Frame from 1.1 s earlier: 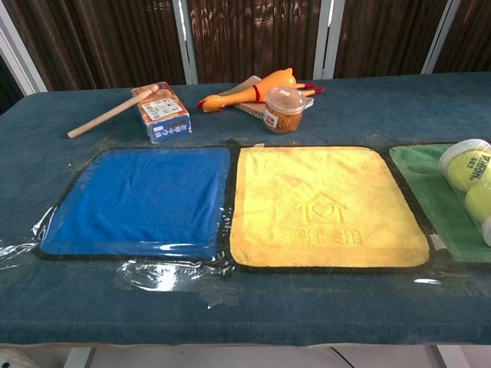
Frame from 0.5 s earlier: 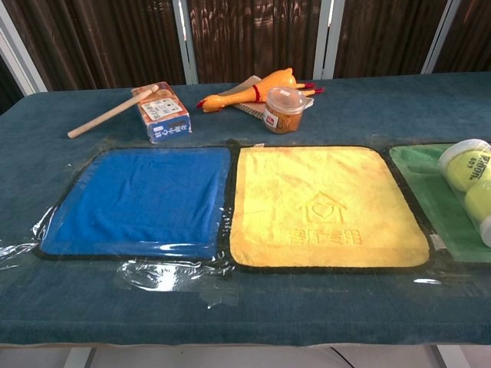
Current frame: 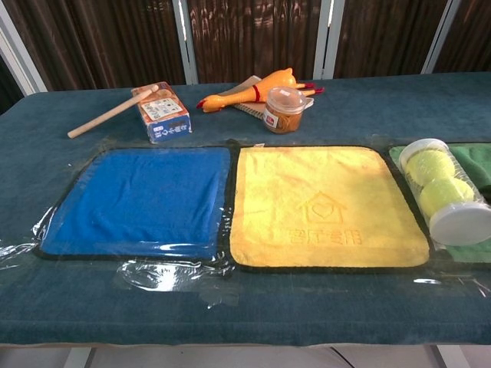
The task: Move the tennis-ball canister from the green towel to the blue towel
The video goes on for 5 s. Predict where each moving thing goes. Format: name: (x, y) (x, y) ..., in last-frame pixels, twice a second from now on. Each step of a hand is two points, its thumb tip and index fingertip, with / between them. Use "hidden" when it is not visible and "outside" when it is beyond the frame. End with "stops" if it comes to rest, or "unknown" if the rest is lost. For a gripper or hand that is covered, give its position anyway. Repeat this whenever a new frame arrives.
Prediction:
clear tennis-ball canister: (442, 189) (410, 187) (350, 184) (322, 182) (281, 180) (248, 179) (204, 178) (186, 178) (170, 177) (163, 177) (163, 177)
five-fingered robot hand: outside (480, 248)/(436, 185) (422, 238)/(379, 183) (377, 225)/(344, 175) (337, 228)/(305, 177) (302, 222)/(273, 173) (269, 221)/(243, 171) (244, 224)/(221, 173) (223, 224)/(201, 173) (225, 219)/(202, 168) (326, 199)/(293, 140)

